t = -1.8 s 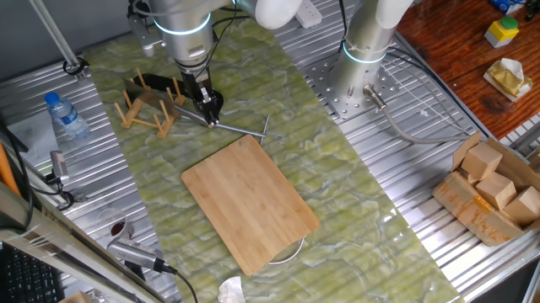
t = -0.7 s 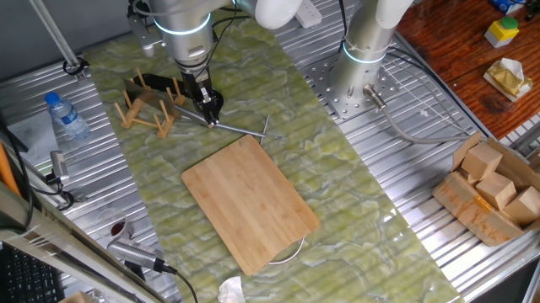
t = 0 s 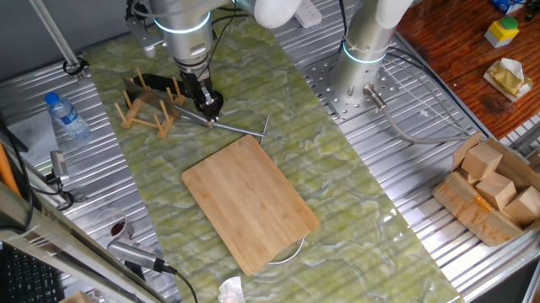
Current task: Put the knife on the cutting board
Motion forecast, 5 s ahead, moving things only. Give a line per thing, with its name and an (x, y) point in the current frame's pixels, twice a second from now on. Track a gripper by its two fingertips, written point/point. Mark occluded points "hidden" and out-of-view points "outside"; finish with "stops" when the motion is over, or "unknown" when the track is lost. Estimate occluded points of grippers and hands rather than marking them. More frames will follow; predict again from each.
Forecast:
gripper: (215, 120)/(200, 101) (211, 114)/(204, 109) (197, 104)/(197, 104) (185, 85)/(185, 85) (178, 76)/(175, 76) (173, 75)/(173, 75) (173, 77)/(173, 77) (177, 76)/(170, 79) (173, 73)/(167, 76) (157, 70)/(151, 74) (154, 74)/(143, 83)

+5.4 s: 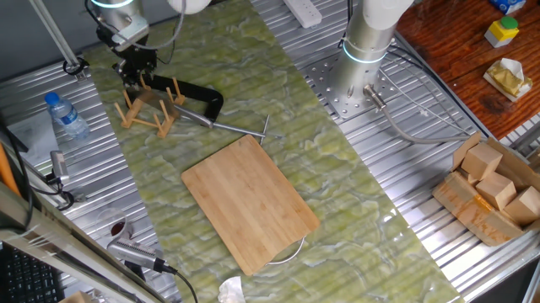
steel cleaver knife: (165, 104) (165, 104) (165, 104) (166, 104) (166, 102) (164, 97) (163, 92) (162, 91) (163, 95) (162, 96) (160, 101)
gripper: (154, 81)/(144, 89) (155, 86)/(145, 93) (157, 89)/(147, 97) (160, 93)/(150, 100) (154, 94)/(153, 94) (152, 92)/(151, 93) (149, 82)/(148, 83) (149, 77)/(149, 77) (151, 76)/(150, 76) (152, 75)/(152, 75) (158, 75)/(157, 75)

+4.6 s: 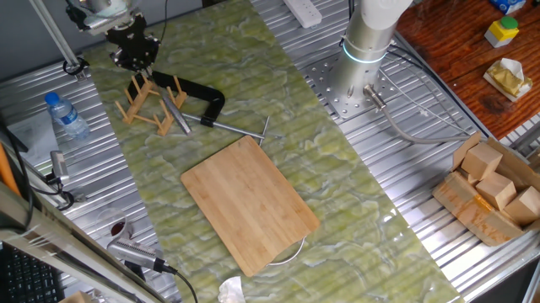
steel cleaver knife: (162, 96) (159, 103) (162, 107) (164, 111) (166, 113) (169, 114) (180, 127) (182, 133) stops
gripper: (154, 75)/(153, 75) (159, 76)/(159, 76) (172, 84)/(172, 84) (178, 91)/(178, 90) (179, 91)/(179, 91) (180, 92)/(180, 92) (193, 108)/(193, 108) (198, 116)/(197, 116) stops

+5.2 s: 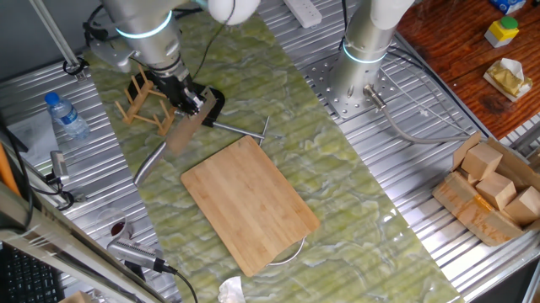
steel cleaver knife: (181, 134) (197, 170) (213, 189) (213, 190) (208, 186) (208, 188) (218, 194) (230, 208) (236, 216) (237, 220) (240, 218)
gripper: (199, 118)/(198, 118) (217, 150)/(217, 150) (232, 175)/(232, 175) (231, 175)/(231, 175) (223, 168)/(223, 168) (223, 167)/(223, 167) (235, 177)/(234, 177) (252, 195)/(252, 195) (254, 202)/(254, 202) stops

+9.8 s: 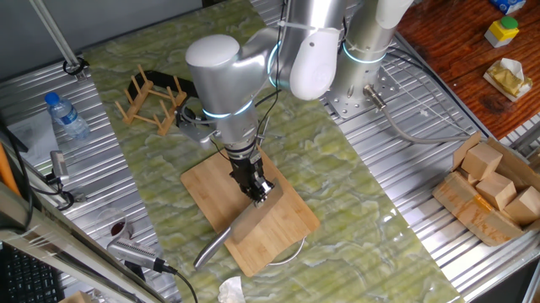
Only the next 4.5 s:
steel cleaver knife: (246, 219) (246, 219) (247, 219) (248, 218) (251, 221) (256, 226) stops
gripper: (263, 203)/(263, 203) (263, 203)/(262, 203) (263, 203)/(263, 203) (263, 203)/(262, 203) (265, 204)/(261, 201) (265, 204)/(260, 201) (261, 196)/(257, 194) (244, 181)/(244, 181) (227, 164)/(227, 164) (228, 148)/(228, 148)

